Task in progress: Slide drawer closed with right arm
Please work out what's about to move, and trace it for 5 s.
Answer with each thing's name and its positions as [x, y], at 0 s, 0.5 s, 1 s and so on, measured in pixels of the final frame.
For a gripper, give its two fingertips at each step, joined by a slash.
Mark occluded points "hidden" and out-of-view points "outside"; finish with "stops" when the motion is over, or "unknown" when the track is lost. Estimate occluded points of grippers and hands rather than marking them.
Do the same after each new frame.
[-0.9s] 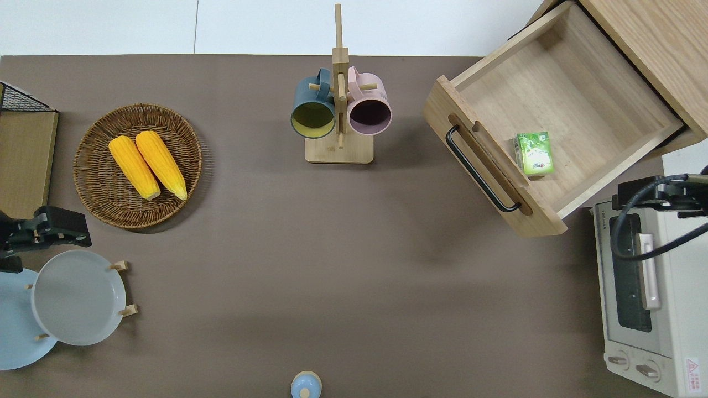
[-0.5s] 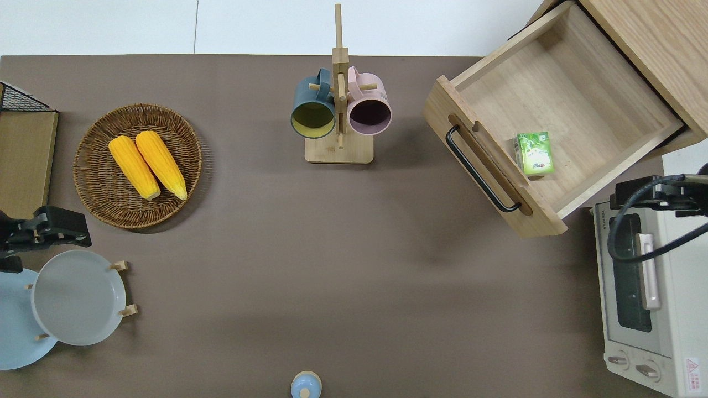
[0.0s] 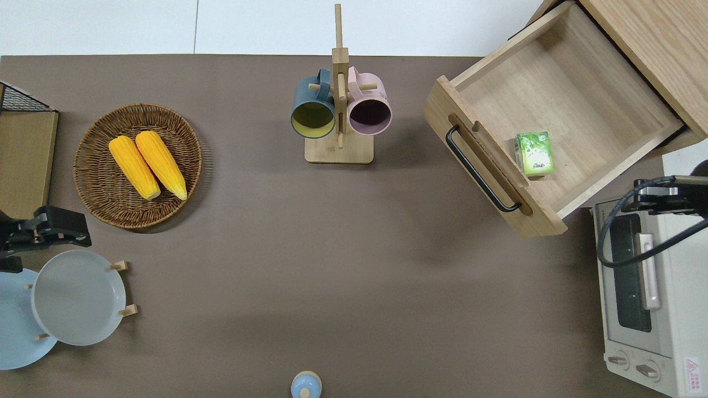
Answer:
wooden drawer with black handle: [550, 122] [550, 122] [550, 122] [550, 122] [550, 122] [550, 122] [550, 122] [550, 122] [553, 119] [562, 112] [577, 100]
small green carton: [534, 154] [534, 154] [534, 154] [534, 154] [534, 154] [534, 154] [534, 154] [534, 154] [537, 152] [547, 143] [569, 127]
robot's right gripper: [655, 207]/[627, 205] [608, 221]/[607, 221] [546, 238]/[546, 238] [489, 248]/[488, 248] [448, 241]/[448, 240] [422, 243]/[422, 243] [426, 229]/[425, 228] [439, 212]/[439, 211] [452, 195]/[452, 195] [464, 186]/[464, 186] [486, 166]/[485, 165]

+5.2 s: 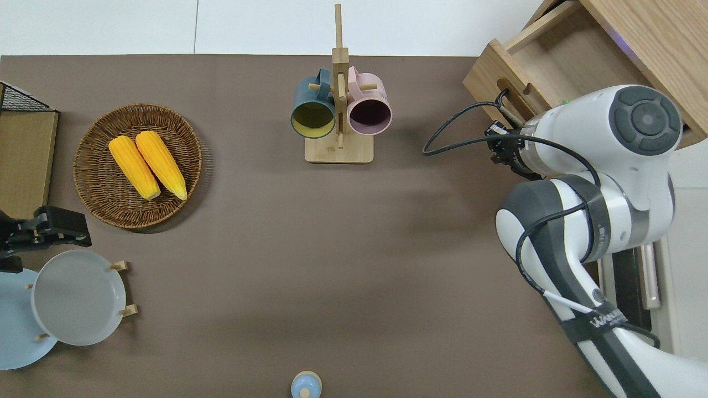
wooden drawer with black handle: [583, 95] [596, 86] [606, 77] [617, 70] stops
small green carton: [577, 121] [598, 106] [618, 92] hidden hidden hidden hidden hidden hidden hidden hidden
robot's right gripper: [498, 157]/[497, 156] [520, 141]/[519, 141] [548, 132]/[548, 132] [576, 120]/[576, 120] [577, 117]/[577, 117] [578, 116]/[578, 115] [576, 111]/[575, 110] [563, 139]/[542, 123] [572, 177]/[525, 157] [614, 208]/[558, 200] [665, 221]/[608, 218]

